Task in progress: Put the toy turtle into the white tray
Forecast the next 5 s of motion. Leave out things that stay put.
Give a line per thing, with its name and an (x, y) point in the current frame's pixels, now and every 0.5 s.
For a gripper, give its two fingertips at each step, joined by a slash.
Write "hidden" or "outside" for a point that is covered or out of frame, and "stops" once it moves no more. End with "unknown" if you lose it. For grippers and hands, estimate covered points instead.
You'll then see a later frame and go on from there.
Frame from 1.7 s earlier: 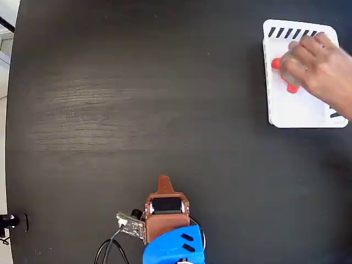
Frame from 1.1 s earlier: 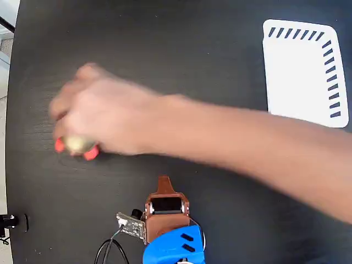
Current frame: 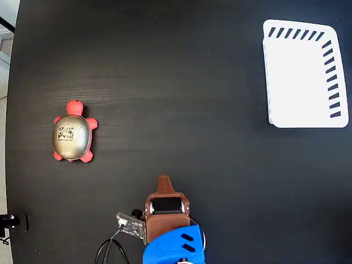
brown robot gripper: (163, 178)/(163, 175) (163, 178)/(163, 175) (163, 178)/(163, 175) (163, 178)/(163, 175) (163, 178)/(163, 175) (162, 178)/(161, 176) (154, 175)/(153, 172) (125, 161)/(123, 157) (81, 148)/(70, 134) (75, 145)/(46, 114) (81, 144)/(48, 121)

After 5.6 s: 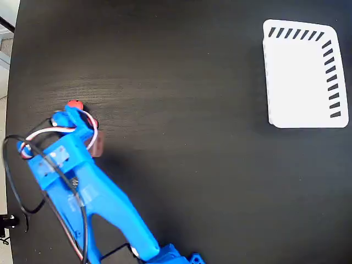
red toy turtle with gold shell: (73, 134) (73, 134) (73, 134) (74, 133) (73, 130) (81, 121) (128, 101) (213, 76) (294, 71) (324, 76) (323, 78)
brown robot gripper: (88, 143)/(49, 130) (92, 141)/(51, 131) (92, 139)/(51, 131) (90, 140)/(53, 132) (89, 138)/(56, 128) (95, 132)/(64, 119) (138, 115)/(113, 98) (214, 91)/(202, 62) (286, 84)/(294, 52) (313, 86)/(329, 57) (312, 87)/(328, 59)

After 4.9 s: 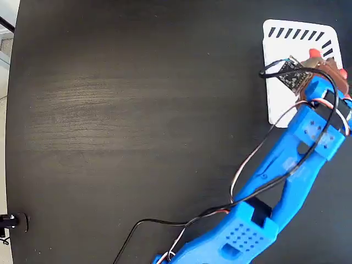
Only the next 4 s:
red toy turtle with gold shell: (325, 79) (314, 74) (303, 68) stops
brown robot gripper: (314, 88)/(331, 61) (307, 85)/(325, 52) (304, 84)/(326, 44) (301, 81)/(318, 51) (235, 65)/(240, 48) (159, 79)/(158, 69) (148, 138)/(147, 135) (164, 166)/(164, 164) (163, 179)/(163, 177)

